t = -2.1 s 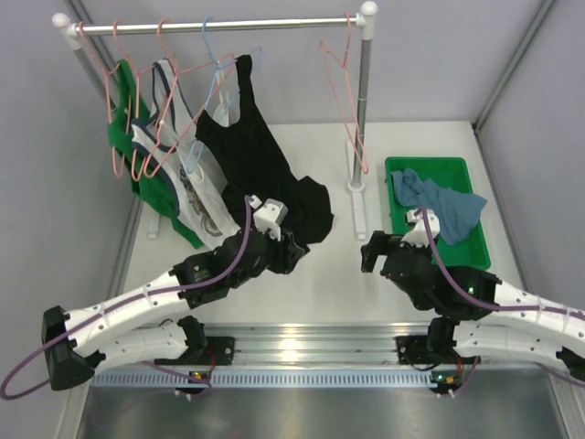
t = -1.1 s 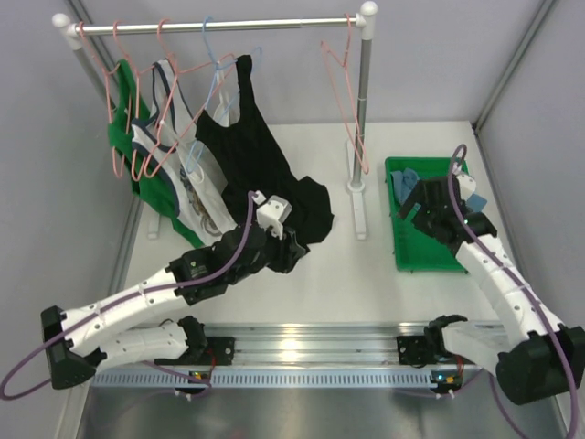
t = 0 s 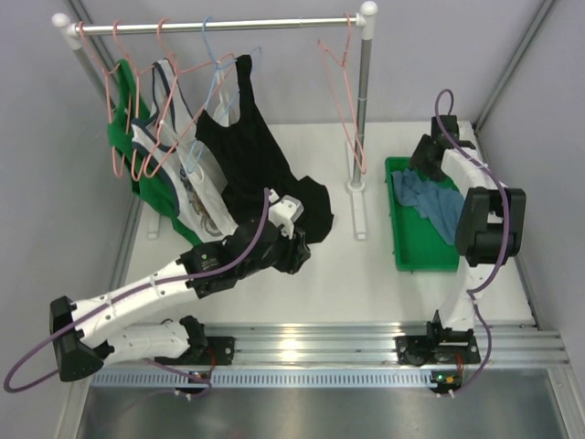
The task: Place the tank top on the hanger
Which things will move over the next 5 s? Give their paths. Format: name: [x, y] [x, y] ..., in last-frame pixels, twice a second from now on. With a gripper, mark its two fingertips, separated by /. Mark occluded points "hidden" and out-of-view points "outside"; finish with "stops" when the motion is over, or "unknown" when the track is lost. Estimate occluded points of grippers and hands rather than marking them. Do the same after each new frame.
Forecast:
blue tank top: [439, 204] [439, 204] [429, 191] [437, 189] [416, 194] [410, 201] [415, 209] [415, 210] [409, 206] [380, 205] [348, 233]
robot's left gripper: [297, 248]/[309, 254] [299, 249]/[311, 256] [295, 245]/[307, 251] [291, 238]/[304, 244] [300, 216]/[317, 221] [337, 218]/[350, 213] [358, 244]/[371, 247] [361, 245]/[377, 250] [353, 230]/[353, 230] [309, 157]/[309, 157] [301, 197]/[301, 197]
robot's right gripper: [413, 171]/[430, 179] [418, 185]/[419, 186] [445, 136]/[446, 136] [476, 102]/[477, 103] [454, 109]/[454, 109] [450, 131]/[451, 131] [447, 135]/[447, 135] [445, 134]/[446, 134] [444, 134]/[444, 134] [449, 104]/[450, 104] [418, 168]/[418, 169]

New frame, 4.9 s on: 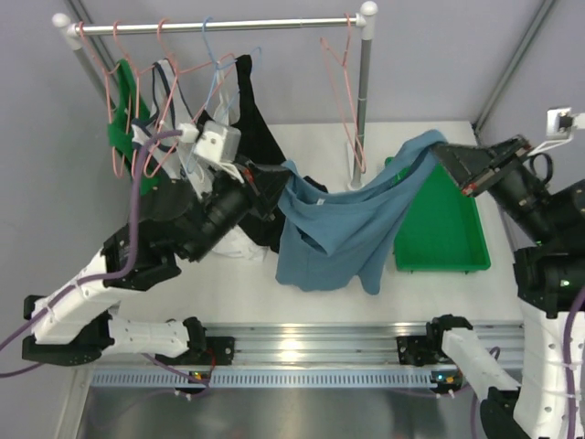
blue tank top: [350, 219] [342, 282] stops
robot's left gripper: [292, 168]/[292, 168] [295, 284]/[295, 284] [297, 275]/[297, 275] [295, 276]/[299, 277] [293, 247]/[306, 250] [308, 109]/[336, 111] [329, 93]/[358, 99] [329, 96]/[358, 103] [330, 105]/[351, 111] [328, 110]/[345, 114] [328, 109]/[328, 109]
robot's right gripper: [432, 141]/[433, 141] [375, 270]/[376, 270] [368, 284]/[371, 286] [361, 263]/[375, 268] [365, 260]/[383, 264] [361, 253]/[380, 256] [360, 247]/[378, 249] [358, 247]/[377, 249] [357, 250]/[376, 252] stops

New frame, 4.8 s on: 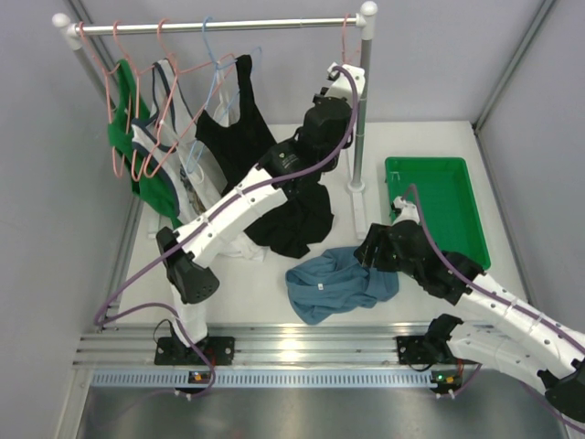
pink hanger: [345, 94] [337, 91] [328, 76] [318, 79] [307, 92] [291, 178] [291, 224] [294, 249] [295, 258] [300, 260] [307, 261]
robot's left gripper: [328, 109]/[335, 111] [323, 109]/[323, 109] [319, 96]/[319, 96] [311, 106]/[311, 106] [291, 125]/[291, 125] [266, 198]/[266, 198] [267, 242]/[267, 242] [268, 261]/[268, 261] [268, 270]/[268, 270] [271, 270]/[271, 270] [281, 270]/[281, 270]
robot's right gripper: [356, 252]/[374, 254] [356, 252]/[374, 254] [356, 252]/[375, 254] [357, 251]/[375, 253] [357, 254]/[376, 256] [370, 270]/[379, 270] [367, 263]/[378, 263] [370, 260]/[378, 261] [371, 262]/[378, 262] [379, 261]/[379, 261] [375, 251]/[375, 251]

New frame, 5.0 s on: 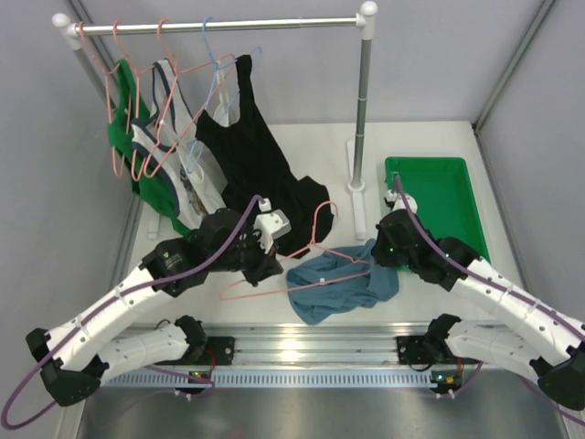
pink hanger: [307, 262] [313, 256] [326, 254] [340, 254] [349, 257] [355, 261] [359, 261] [362, 263] stops
robot's left gripper: [281, 270]/[281, 270] [291, 269]/[291, 269] [307, 266]/[307, 266] [321, 266]/[321, 266] [331, 268]/[331, 268] [337, 270]/[337, 270] [341, 267]/[341, 267] [345, 262]/[346, 264] [335, 250]/[344, 257] [294, 237]/[307, 240] [277, 265]/[291, 267]
robot's right gripper: [374, 251]/[374, 251] [368, 244]/[368, 244] [366, 236]/[367, 236] [367, 233]/[368, 233] [367, 229]/[383, 228] [355, 233]/[371, 228] [351, 233]/[359, 230] [360, 232]/[362, 231] [359, 233]/[361, 233] [365, 234]/[367, 233] [367, 233]/[369, 233]

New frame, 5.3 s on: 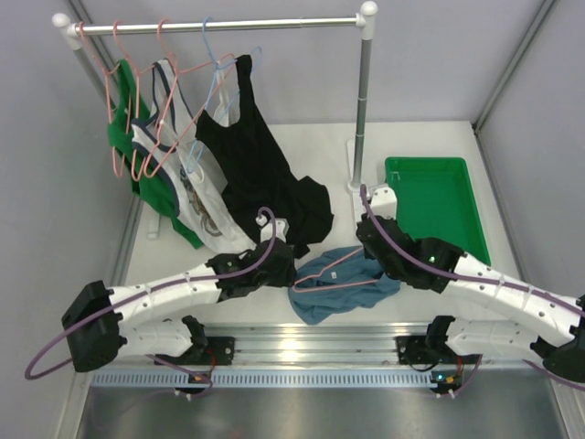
pink hanger: [367, 262] [367, 262] [367, 257] [360, 253] [359, 239] [359, 233] [360, 235] [361, 237] [361, 238] [362, 240] [353, 231]
robot's left gripper: [281, 273]/[295, 274] [290, 279]/[293, 279] [289, 279]/[289, 279] [295, 259]/[295, 259] [323, 209]/[323, 209] [324, 224]/[330, 228] [299, 219]/[310, 227] [306, 239]/[315, 250] [317, 248]/[322, 255] [325, 260]/[325, 260] [320, 257]/[320, 258]
robot's right gripper: [368, 233]/[370, 232] [370, 233]/[372, 232] [372, 228]/[374, 227] [369, 224]/[371, 223] [368, 204]/[370, 204] [366, 204]/[368, 204] [363, 208]/[365, 208] [365, 208]/[367, 208] [365, 209]/[367, 209] [364, 211]/[366, 210] [347, 208]/[373, 202]

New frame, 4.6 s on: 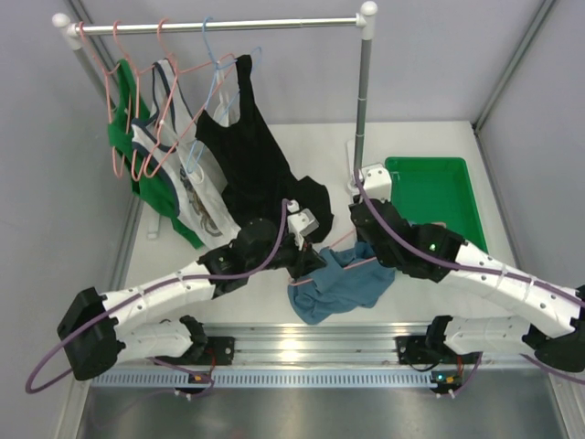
blue tank top: [342, 280] [341, 276] [340, 256] [320, 205] [293, 181] [294, 203] [291, 185] [289, 176] [287, 178] [286, 178] [282, 175]
pink hanger: [362, 241] [349, 228] [333, 204] [307, 135] [285, 110] [287, 141] [274, 105] [266, 91] [262, 96] stops
robot's left gripper: [325, 261]/[325, 262] [316, 255]/[317, 256] [302, 241]/[303, 242] [275, 180]/[276, 181] [249, 155]/[250, 156] [259, 175]/[260, 175] [251, 138]/[252, 138] [245, 113]/[247, 113] [249, 133]/[251, 134] [232, 130]/[252, 133] [253, 164]/[268, 171]
robot's right gripper: [361, 212]/[364, 211] [344, 209]/[376, 201] [349, 191]/[391, 183] [360, 186]/[403, 179] [363, 185]/[406, 178] [365, 184]/[409, 178] [368, 184]/[411, 178] [368, 187]/[411, 181] [366, 191]/[409, 185] [364, 195]/[406, 187] [359, 207]/[399, 199]

